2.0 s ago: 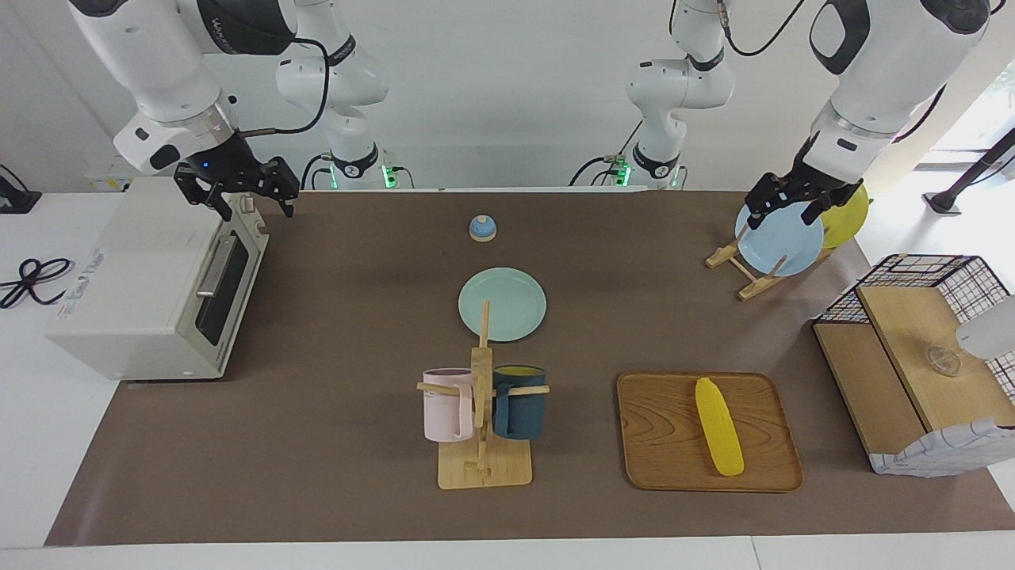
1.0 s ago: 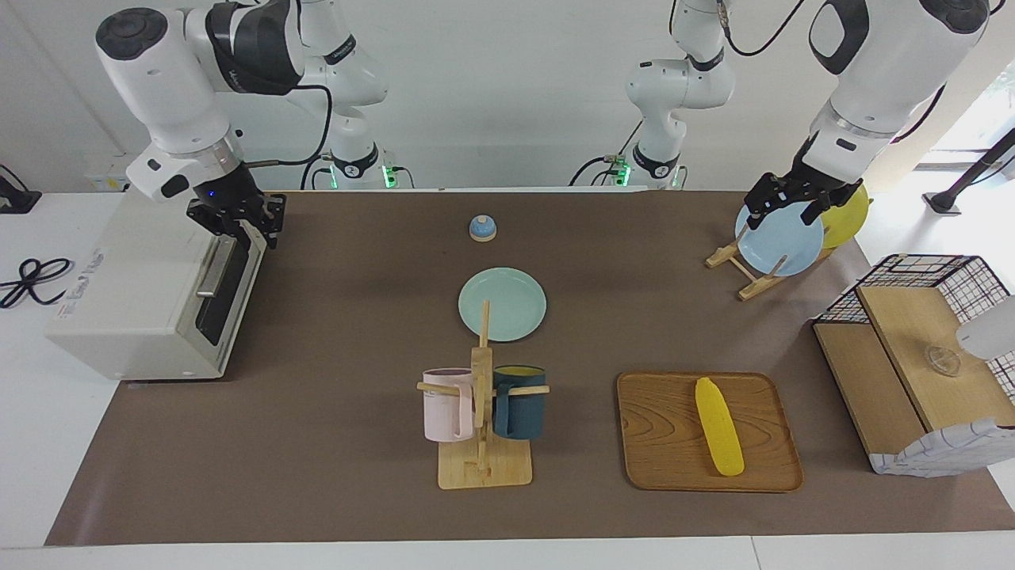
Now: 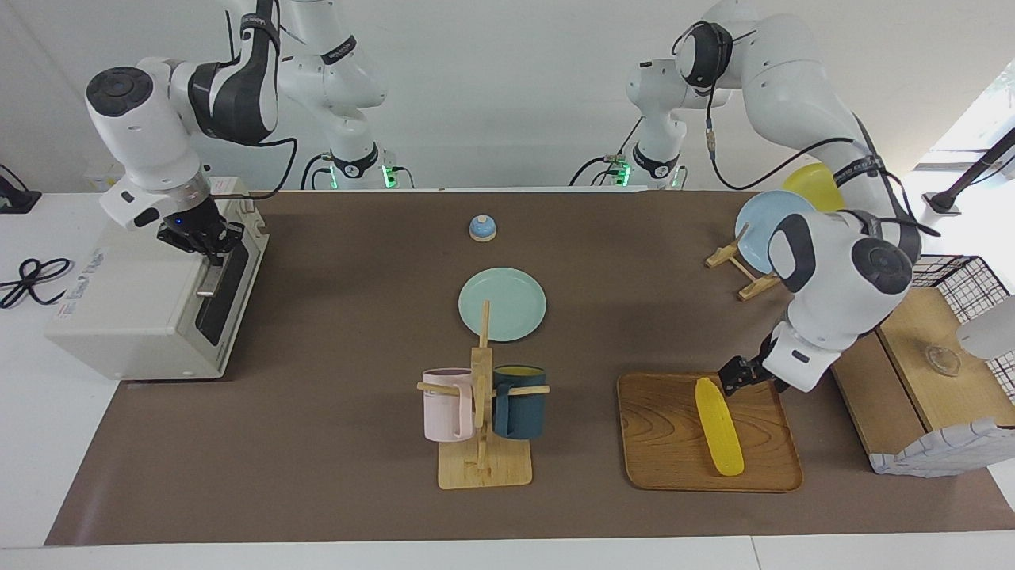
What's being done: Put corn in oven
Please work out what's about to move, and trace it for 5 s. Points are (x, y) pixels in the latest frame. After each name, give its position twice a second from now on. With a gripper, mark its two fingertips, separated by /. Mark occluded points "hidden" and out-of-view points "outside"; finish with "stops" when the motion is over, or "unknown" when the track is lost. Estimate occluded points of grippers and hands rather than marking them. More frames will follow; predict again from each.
yellow corn cob: (720, 426) (720, 426) (719, 424) (671, 387) (555, 298) (515, 293) (507, 301) stops
toaster oven door with glass window: (232, 291) (232, 291) (237, 292) (250, 296) (267, 305) (276, 310) stops
robot's left gripper: (731, 390)/(779, 386) (712, 430)/(758, 428) (705, 437)/(732, 437) (678, 399)/(704, 396) (538, 291)/(564, 289) (496, 299)/(520, 299) (492, 312)/(516, 311) (499, 310)/(539, 308) (629, 315)/(672, 306) (744, 265)/(792, 261) (755, 225)/(807, 222)
robot's right gripper: (216, 262)/(217, 262) (221, 266)/(222, 266) (240, 270)/(241, 270) (280, 292)/(281, 292) (308, 318)/(309, 318) (320, 333)/(321, 332) (309, 331)/(310, 331) (278, 269)/(279, 269) (255, 228)/(271, 227) (243, 228)/(292, 223) (238, 219)/(292, 215)

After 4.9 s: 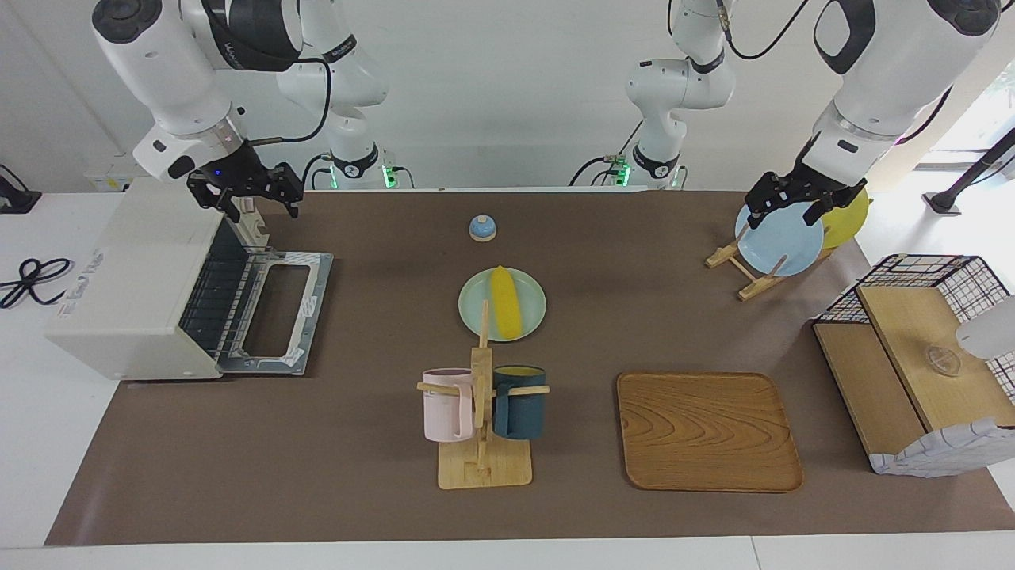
yellow corn cob: (506, 302) (506, 302) (506, 302) (506, 302) (506, 302) (506, 302) (506, 302) (506, 302) (505, 299) (501, 284) (440, 285)
pale green plate: (501, 304) (501, 304) (501, 304) (501, 304) (501, 304) (501, 304) (501, 304) (501, 304) (501, 302) (501, 292) (449, 287)
robot's left gripper: (756, 225)/(808, 221) (754, 226)/(806, 222) (767, 213)/(818, 208) stops
robot's right gripper: (238, 219)/(292, 215) (243, 231)/(297, 227) (239, 231)/(293, 227) (272, 262)/(308, 259) (333, 303)/(334, 303) (335, 308)/(336, 308) (410, 297)/(411, 297) (507, 276)/(532, 277) (535, 295)/(563, 298) (541, 298)/(544, 298) (499, 285)/(500, 285)

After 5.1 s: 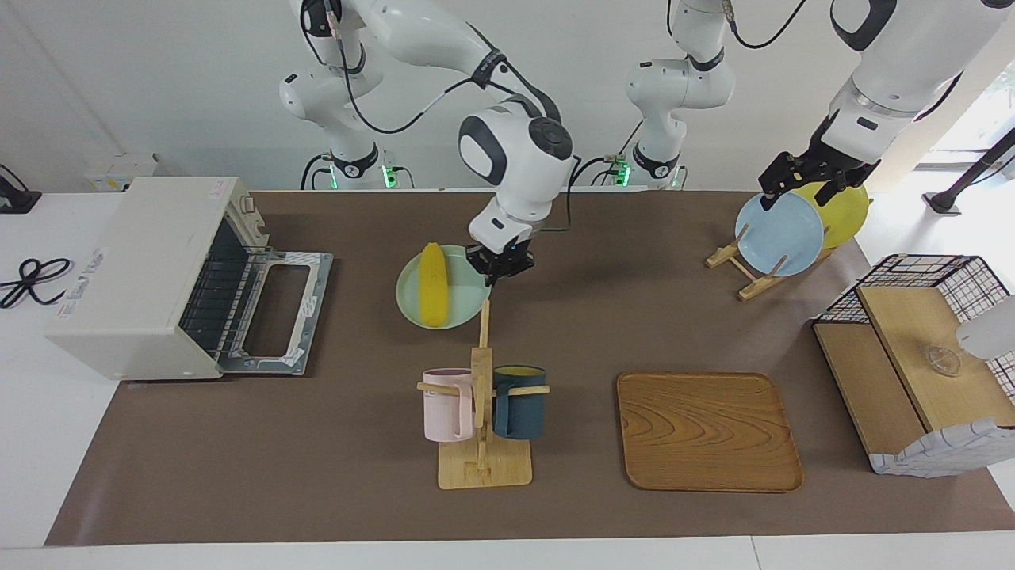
yellow corn cob: (433, 285) (310, 288) (244, 294) (224, 293) (221, 290) (229, 289) stops
pale green plate: (442, 287) (316, 292) (252, 299) (232, 299) (227, 294) (230, 292) (232, 291) (232, 291) (232, 291) (231, 291) (224, 289)
robot's right gripper: (487, 285)/(488, 285) (359, 283)/(360, 283) (296, 287)/(297, 287) (277, 288)/(278, 288) (270, 285)/(271, 285) (263, 285)/(282, 284) (292, 289)/(306, 289) (341, 308)/(341, 308) (336, 313)/(336, 313) (323, 314)/(324, 314) (316, 307)/(317, 307)

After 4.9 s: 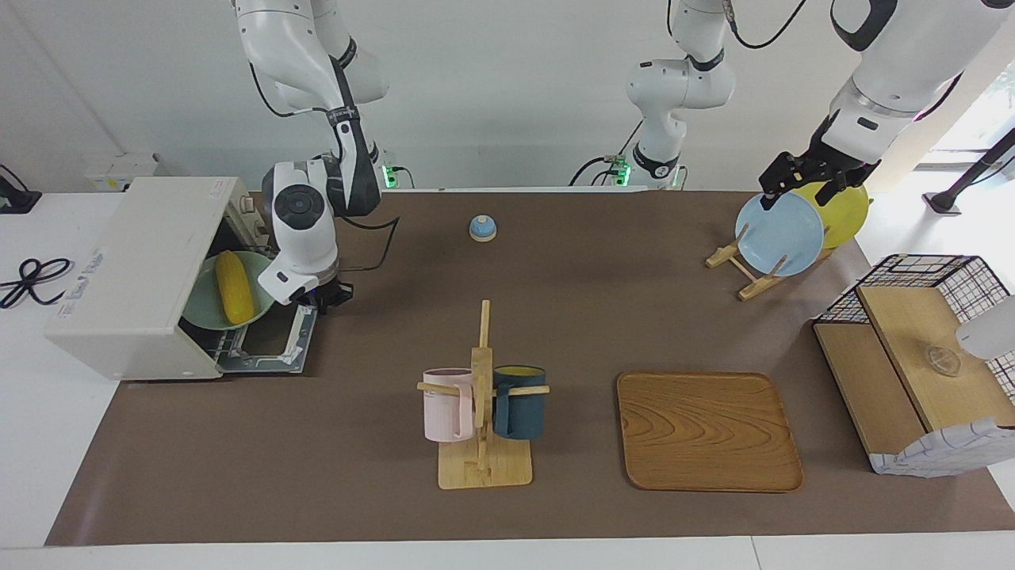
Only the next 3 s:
yellow corn cob: (233, 287) (216, 284) (199, 286) (193, 288) hidden hidden hidden
pale green plate: (228, 290) (212, 287) (194, 290) (189, 291) hidden hidden hidden
toaster oven door with glass window: (274, 310) (258, 302) (240, 293) (233, 291) stops
robot's right gripper: (321, 312)/(322, 312) (293, 293)/(293, 293) (251, 274)/(251, 274) (233, 264)/(234, 264) (238, 254)/(242, 254) (235, 239)/(278, 233) (228, 234)/(284, 229)

